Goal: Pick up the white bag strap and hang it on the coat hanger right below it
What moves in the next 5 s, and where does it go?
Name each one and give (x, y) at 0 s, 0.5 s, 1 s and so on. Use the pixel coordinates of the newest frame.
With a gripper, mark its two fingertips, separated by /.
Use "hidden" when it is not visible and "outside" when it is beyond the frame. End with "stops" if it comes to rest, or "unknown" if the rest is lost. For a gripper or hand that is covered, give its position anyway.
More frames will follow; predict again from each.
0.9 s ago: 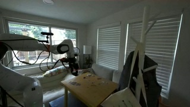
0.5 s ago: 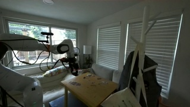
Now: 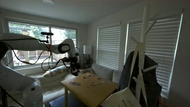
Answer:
gripper: (79, 72)/(75, 71) (94, 66)/(91, 65) (105, 60)/(101, 61) (106, 60)/(101, 61) (117, 56)/(112, 58) (129, 55)/(125, 56) (134, 53)/(130, 53) (136, 50)/(134, 51) (136, 51)/(136, 51) (136, 48)/(136, 48) (133, 42)/(133, 42)

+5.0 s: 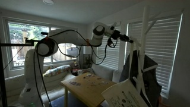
white tote bag with strap: (127, 86) (126, 85) (124, 85) (122, 87) (123, 89) (127, 92) (128, 94) (128, 96) (131, 97) (134, 98) (135, 98)
gripper: (133, 42)/(133, 42) (131, 39)/(131, 39) (128, 39)/(128, 39) (125, 42)/(125, 42) (129, 46)/(129, 46) (133, 52)/(133, 52) (133, 57)/(133, 57) (133, 62)/(133, 62) (131, 67)/(131, 67) (132, 69)/(130, 68) (130, 64)/(126, 63)

